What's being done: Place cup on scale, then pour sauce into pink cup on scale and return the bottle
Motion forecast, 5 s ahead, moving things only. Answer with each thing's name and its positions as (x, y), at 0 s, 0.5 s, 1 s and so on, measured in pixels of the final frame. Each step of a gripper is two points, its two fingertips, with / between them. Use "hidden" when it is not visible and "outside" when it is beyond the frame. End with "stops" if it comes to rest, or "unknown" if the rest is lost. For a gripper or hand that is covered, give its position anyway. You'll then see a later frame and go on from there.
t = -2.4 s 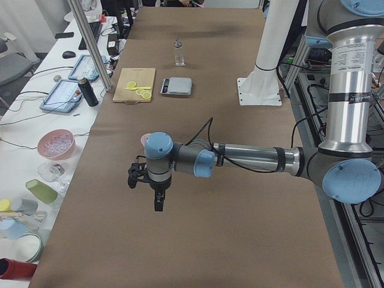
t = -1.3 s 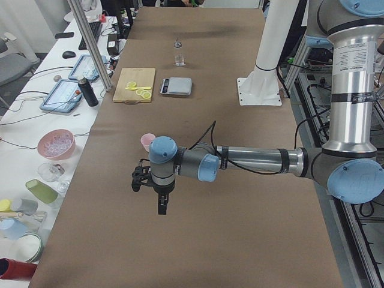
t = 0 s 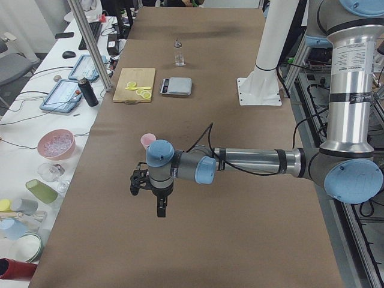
pink plastic cup: (149, 143) (149, 143) (149, 143) (149, 143) (149, 143) (149, 143) (149, 143) (149, 142) (149, 141) (149, 111) (155, 90)
robot's left gripper: (163, 214)/(165, 194) (163, 214)/(165, 194) (152, 201)/(155, 181) (146, 171)/(148, 153) (147, 149)/(147, 134) (147, 151)/(147, 137) (149, 152)/(150, 139) (151, 152)/(152, 143) (150, 146)/(150, 145) (145, 118)/(144, 118) (163, 81)/(162, 81)

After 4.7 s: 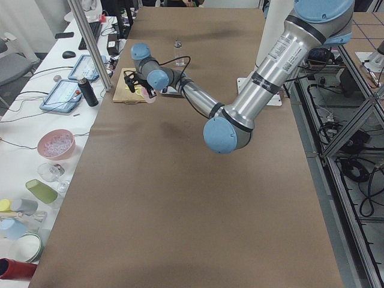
pink plastic cup: (149, 95) (161, 86) (173, 78) (177, 77) (178, 78) (179, 79) hidden hidden hidden hidden hidden
robot's left gripper: (152, 98)/(152, 97) (172, 77)/(171, 77) (179, 78)/(179, 78) (181, 80)/(181, 79) (183, 79)/(179, 72) (180, 89)/(175, 78) (174, 99)/(170, 87) (174, 104)/(170, 92) (174, 108)/(171, 97) stops
robot's right gripper: (191, 1)/outside (191, 2)/outside (191, 2)/outside (191, 2)/outside (190, 1)/outside outside (186, 7)/(184, 3) (190, 16)/(188, 12) (196, 28)/(193, 23) (195, 37)/(192, 30) (193, 42)/(190, 36)

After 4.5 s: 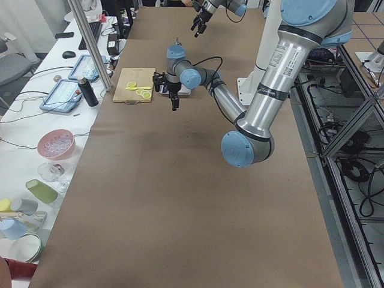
clear glass sauce bottle: (179, 54) (179, 54) (179, 54) (179, 54) (179, 54) (179, 54) (178, 53) (178, 53) (176, 51) (173, 48) (173, 47)
robot's left gripper: (174, 110)/(171, 99) (174, 111)/(171, 99) (174, 112)/(170, 100) (173, 113)/(170, 101) (172, 114)/(170, 103) (172, 116)/(169, 104) (171, 116)/(168, 105) (171, 116)/(168, 105) (171, 117)/(168, 105) (170, 117)/(167, 106) (165, 120)/(163, 108)
robot's right gripper: (196, 36)/(192, 30) (193, 42)/(190, 35) (190, 48)/(186, 41) (186, 52)/(182, 45) (184, 55)/(180, 48) (181, 55)/(177, 48) (177, 56)/(174, 48) (176, 55)/(173, 49) (174, 53)/(172, 47) (171, 51)/(168, 44) (171, 51)/(167, 43)

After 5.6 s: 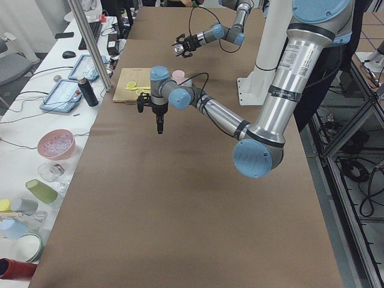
clear glass sauce bottle: (178, 49) (178, 51) (177, 52) (176, 53) (175, 54) (175, 54) (174, 53) (173, 49) (171, 45) (172, 43) (172, 41)
robot's left gripper: (160, 133)/(160, 121) (159, 138)/(159, 126) (157, 142)/(157, 130) (155, 146)/(155, 133) (154, 148)/(154, 135) (154, 148)/(154, 136) (153, 148)/(153, 136) (152, 148)/(153, 135) stops
robot's right gripper: (176, 55)/(172, 46) (176, 53)/(172, 45) (175, 54)/(171, 46) (174, 55)/(170, 48) (172, 55)/(169, 48) (172, 53)/(168, 47) (172, 55)/(168, 47) (172, 57)/(168, 48) (169, 52)/(166, 43) (169, 47)/(166, 39) (171, 44)/(169, 37)

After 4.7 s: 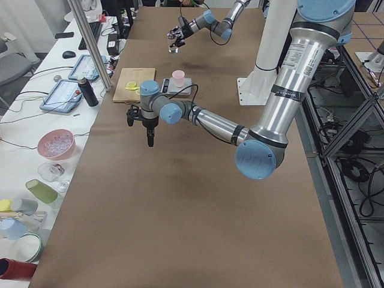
robot's right gripper: (170, 46)/(168, 39) (170, 42)/(168, 36) (168, 41)/(167, 37) (168, 44)/(167, 39) (168, 45)/(167, 40) (169, 47)/(168, 41) (170, 46)/(169, 39) (176, 40)/(174, 34) (181, 35)/(179, 29) (185, 22)/(182, 18) (177, 4)/(176, 1)

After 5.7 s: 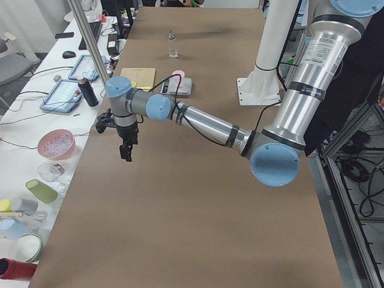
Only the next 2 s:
robot's left gripper: (130, 162)/(136, 146) (133, 193)/(140, 173) (133, 209)/(139, 188) (132, 209)/(139, 188) (131, 206)/(139, 185)
robot's right gripper: (186, 2)/outside (194, 7)/(193, 2) (192, 2)/outside stops

